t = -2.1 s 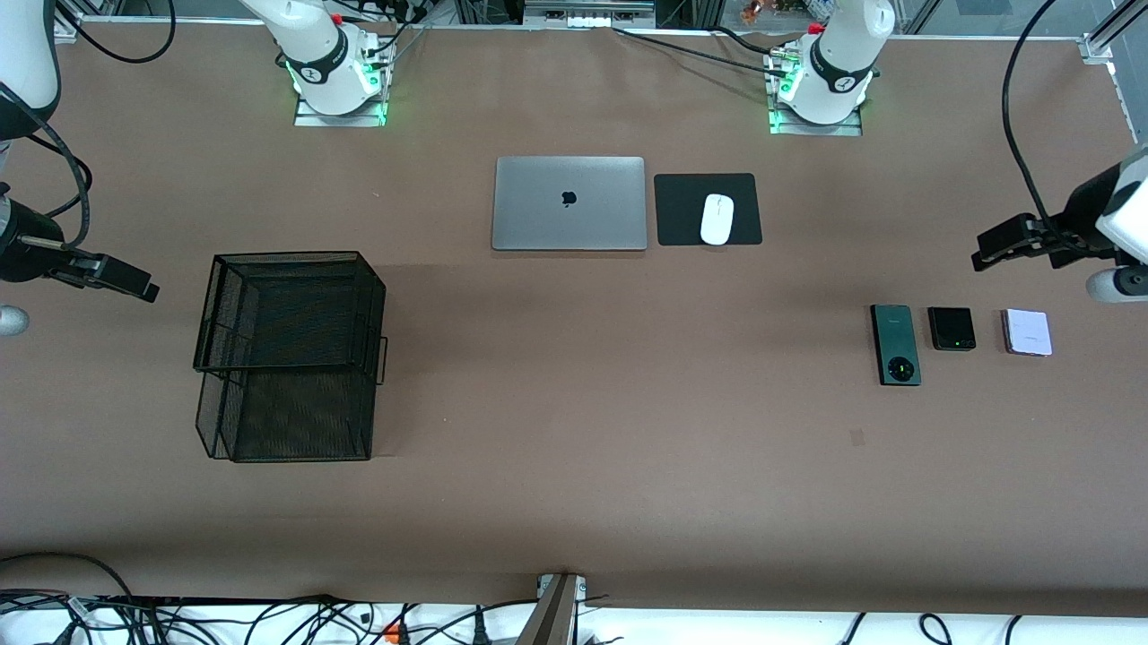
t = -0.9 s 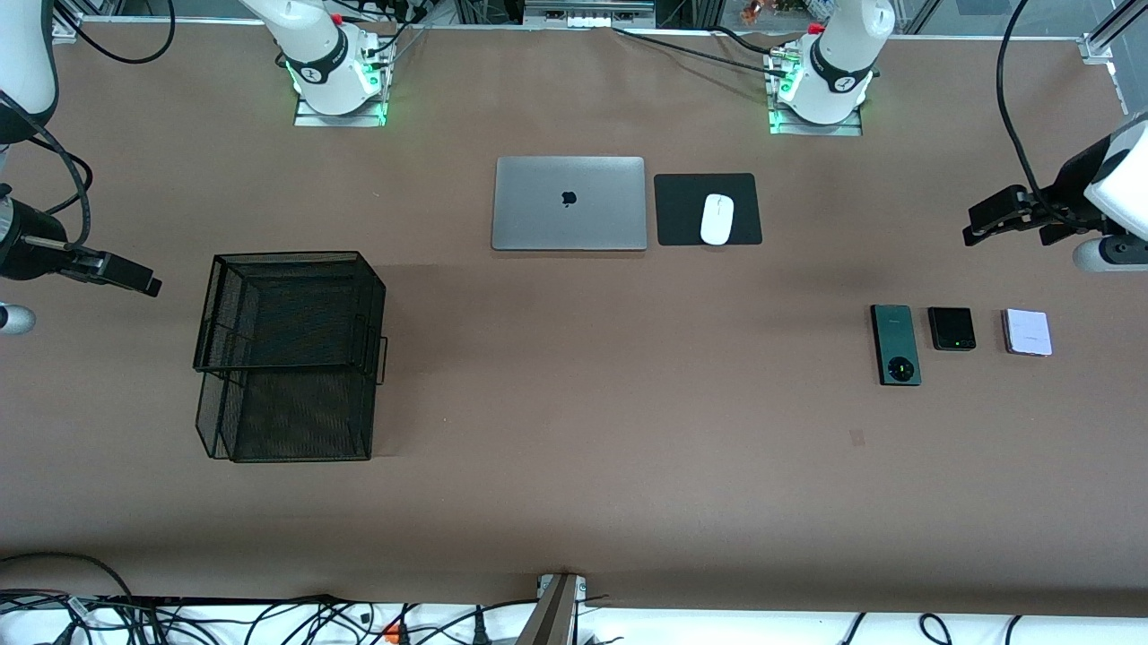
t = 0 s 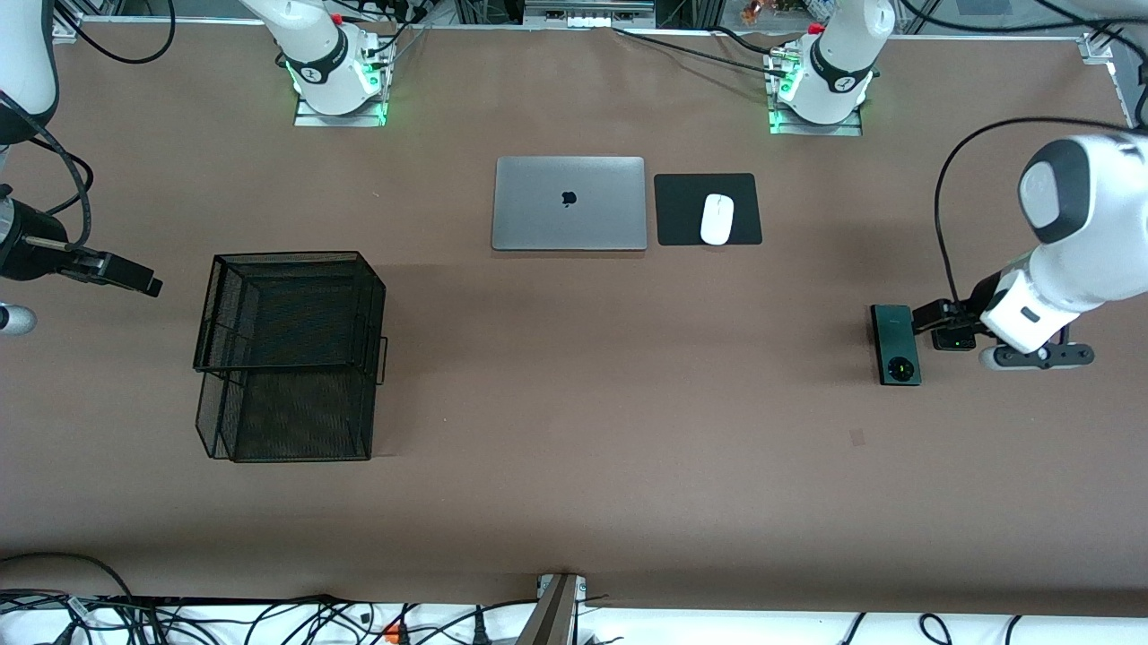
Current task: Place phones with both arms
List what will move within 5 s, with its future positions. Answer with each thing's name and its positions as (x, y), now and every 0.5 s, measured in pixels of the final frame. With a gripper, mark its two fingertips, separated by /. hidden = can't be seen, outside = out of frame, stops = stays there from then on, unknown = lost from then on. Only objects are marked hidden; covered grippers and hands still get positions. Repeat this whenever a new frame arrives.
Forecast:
robot's left gripper: (915, 329)/(970, 327) (910, 338)/(961, 330) (892, 346)/(941, 334) (883, 356)/(932, 340) (896, 358)/(947, 356) (863, 354)/(910, 358) (870, 346)/(915, 355) stops

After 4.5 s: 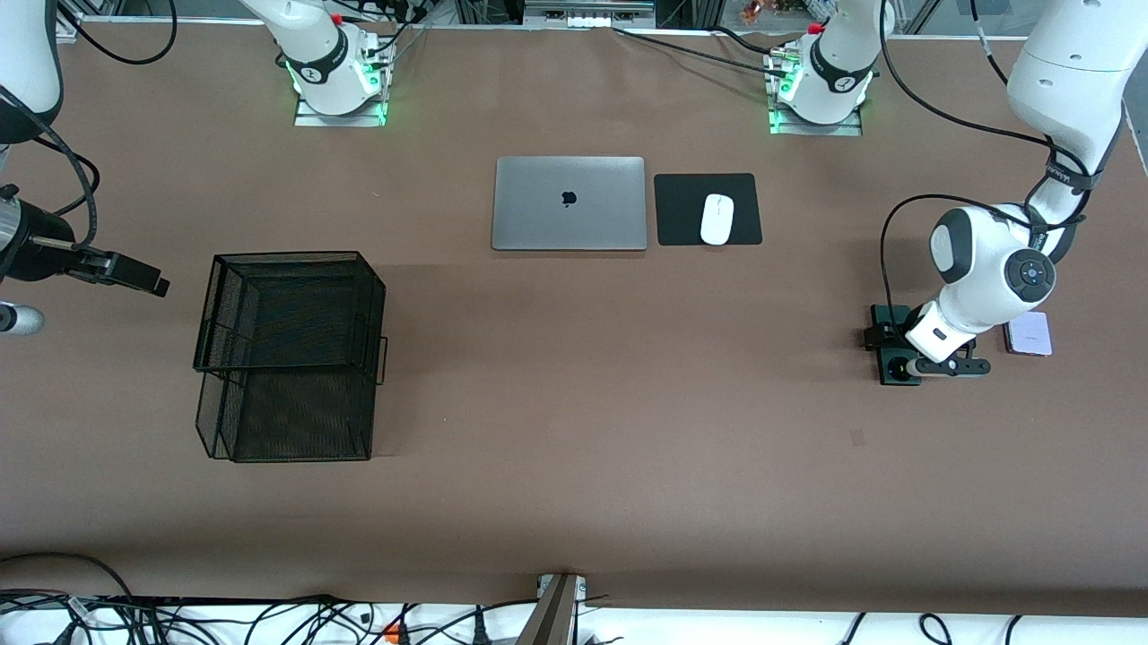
dark green smartphone: (895, 344) (895, 346) (892, 351) (857, 370) (723, 360) (599, 331) (542, 330) stops
robot's left gripper: (869, 346)/(913, 347) (874, 348)/(910, 348) (879, 350)/(915, 350) (840, 375)/(878, 371) (708, 362)/(746, 355) (572, 323)/(610, 322) (523, 328)/(560, 328) (520, 335)/(564, 335) (547, 359)/(597, 353) (672, 348)/(723, 346) (823, 344)/(877, 354)
robot's right gripper: (102, 277)/(163, 289) (102, 277)/(164, 289) (102, 277)/(164, 289) (102, 277)/(164, 289) (103, 277)/(164, 289) (103, 277)/(164, 289) (103, 277)/(164, 289) (102, 278)/(164, 289) (112, 281)/(173, 291) (257, 313)/(318, 320) (435, 313)/(489, 324)

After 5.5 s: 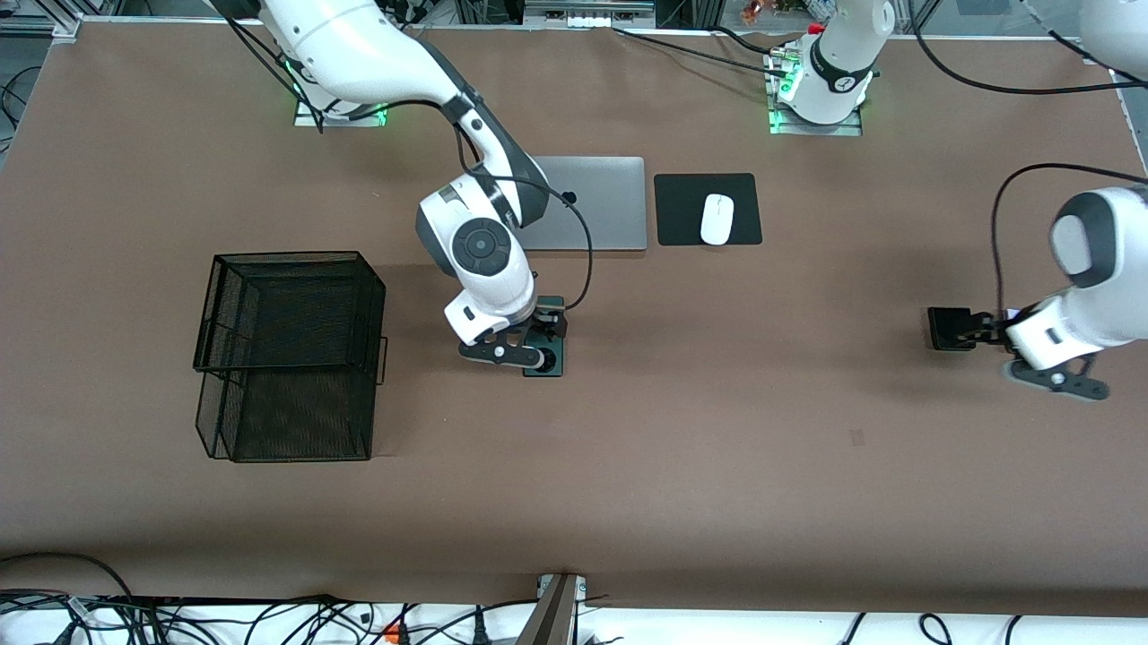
dark green smartphone: (543, 337) (543, 337) (543, 337) (495, 336) (408, 335) (322, 334) (235, 313) (246, 292) (247, 296) (254, 303) (256, 305)
black folded phone: (951, 328) (951, 328) (951, 328) (951, 328) (951, 328) (951, 328) (951, 328) (951, 328) (951, 328) (944, 343) (869, 357)
robot's left gripper: (956, 341)/(1010, 355) (982, 334)/(1038, 348) (998, 335)/(1053, 346) (970, 331)/(1021, 340) (953, 327)/(999, 328) (939, 333)/(984, 330) (929, 330)/(973, 330) (924, 328)/(969, 332) (930, 331)/(968, 334) (932, 343)/(970, 347) (858, 369)/(898, 369)
robot's right gripper: (500, 330)/(548, 336) (509, 331)/(555, 333) (521, 333)/(566, 334) (527, 335)/(563, 335) (522, 343)/(559, 344) (355, 350)/(403, 354) (209, 310)/(256, 310) (228, 290)/(269, 288) (229, 296)/(270, 293) (233, 300)/(276, 298) (215, 308)/(268, 306)

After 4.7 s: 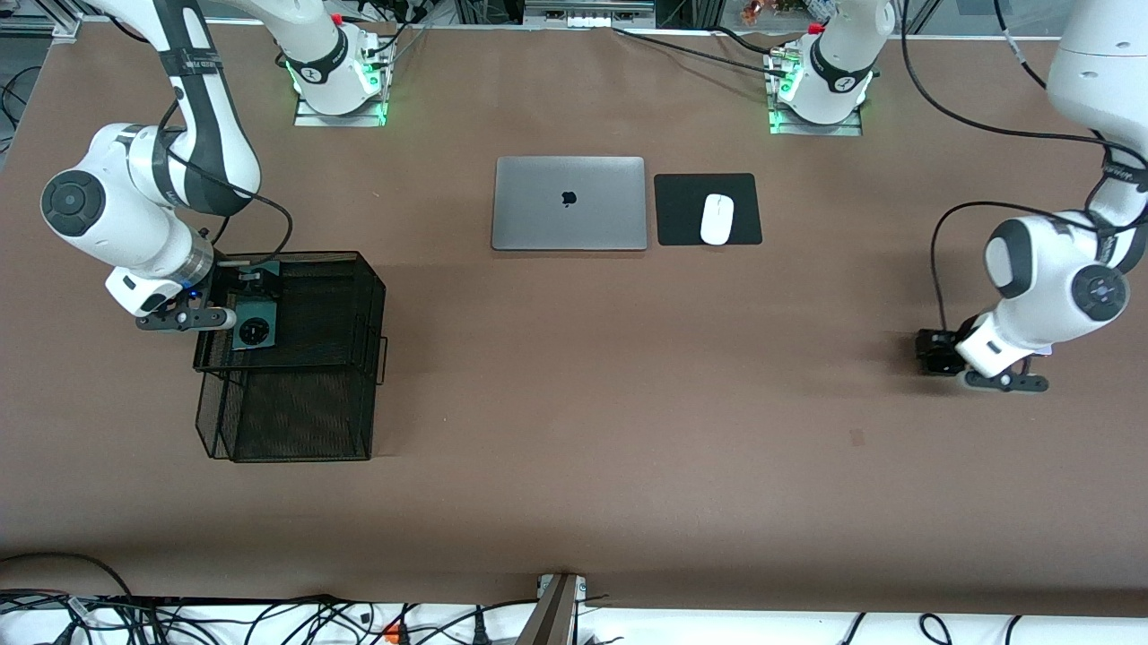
black folded phone: (940, 351) (833, 360) hidden (583, 331) (578, 331) (568, 330) stops
robot's left gripper: (922, 353)/(961, 356) (820, 369)/(859, 369) (698, 357)/(737, 353) (593, 345)/(631, 339) (540, 333)/(578, 330) (539, 340)/(584, 335) (644, 376)/(694, 365) (813, 381)/(867, 378) (932, 384)/(985, 381) (1023, 358)/(1074, 352) (1017, 342)/(1064, 342)
robot's right gripper: (227, 301)/(277, 298) (204, 299)/(258, 298) (155, 285)/(216, 287) (163, 289)/(223, 291) (166, 283)/(226, 285) (166, 282)/(226, 284) (206, 281)/(266, 282) (419, 295)/(475, 293) (502, 324)/(551, 317) (532, 336)/(578, 328) (536, 333)/(581, 325)

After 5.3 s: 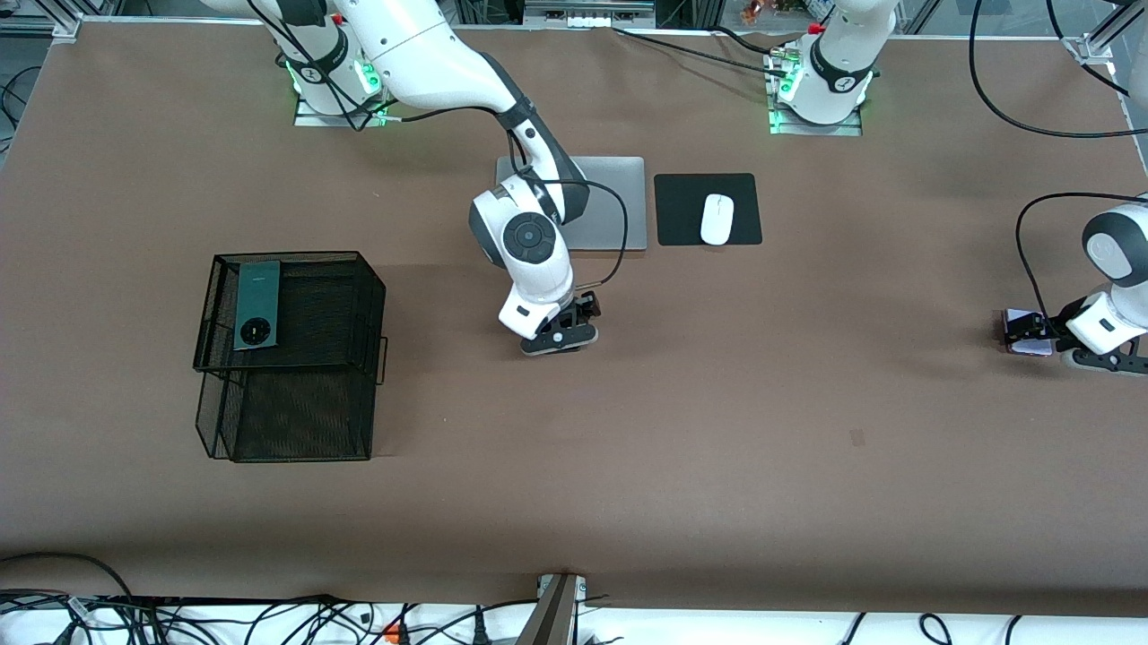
black folded phone: (560, 330) (560, 330) (554, 333) (498, 340) (382, 340) (341, 332) (301, 323) (308, 322) stops
lavender folded phone: (1028, 331) (1033, 333) (1038, 338) (1026, 350) (1006, 366) hidden hidden (567, 328) (551, 328) stops
robot's left gripper: (1010, 340)/(1057, 346) (1013, 331)/(1059, 339) (1019, 332)/(1059, 338) (1004, 346)/(1044, 352) (941, 377)/(982, 377) (837, 393)/(877, 386) (682, 366)/(723, 357) (560, 333)/(601, 329) (527, 326)/(566, 324) (525, 330)/(566, 327) (549, 354)/(598, 345)
robot's right gripper: (539, 331)/(583, 322) (539, 334)/(583, 323) (542, 335)/(579, 326) (481, 359)/(524, 353) (305, 339)/(356, 336) (264, 315)/(309, 313) (284, 314)/(326, 313) (290, 318)/(333, 317) (282, 325)/(333, 324) (271, 331)/(324, 329) (272, 323)/(325, 321)

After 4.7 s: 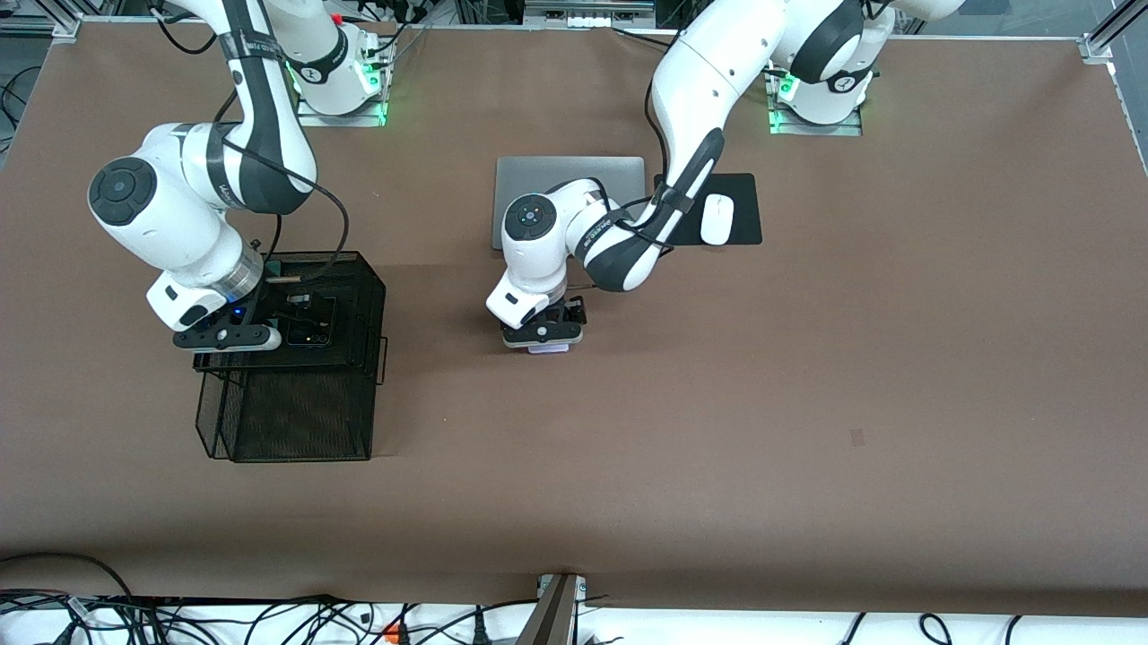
lavender folded phone: (547, 331) (547, 331) (547, 331) (547, 331) (547, 331) (547, 331) (547, 331) (533, 342) (378, 377) (294, 394) (292, 397)
robot's left gripper: (521, 332)/(567, 329) (597, 371)/(648, 357) (773, 369)/(834, 358) (915, 332)/(983, 330) (974, 293)/(1045, 294) (972, 241)/(1044, 244) (952, 217)/(1026, 223) (950, 217)/(1023, 223) (929, 214)/(1002, 221) stops
robot's right gripper: (271, 331)/(324, 329) (278, 317)/(332, 318) (455, 295)/(510, 299) (526, 321)/(574, 320) (527, 328)/(573, 322) (524, 334)/(569, 328) (524, 338)/(568, 331) (519, 348)/(559, 343) (347, 387)/(399, 387) (259, 399)/(306, 401) (281, 400)/(324, 401)

